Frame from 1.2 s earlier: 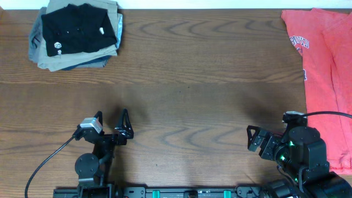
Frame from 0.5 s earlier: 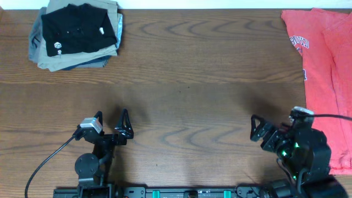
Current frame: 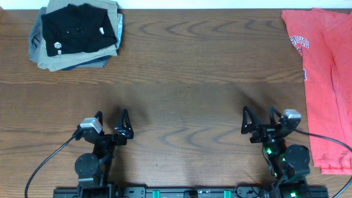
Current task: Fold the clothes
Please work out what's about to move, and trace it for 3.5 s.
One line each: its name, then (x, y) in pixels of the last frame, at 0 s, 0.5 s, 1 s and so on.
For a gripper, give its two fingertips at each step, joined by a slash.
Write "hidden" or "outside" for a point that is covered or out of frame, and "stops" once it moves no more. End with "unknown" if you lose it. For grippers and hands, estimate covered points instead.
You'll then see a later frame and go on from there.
robot's right gripper: (246, 107)/(269, 108) (255, 109)/(281, 110) (257, 111)/(286, 109) stops

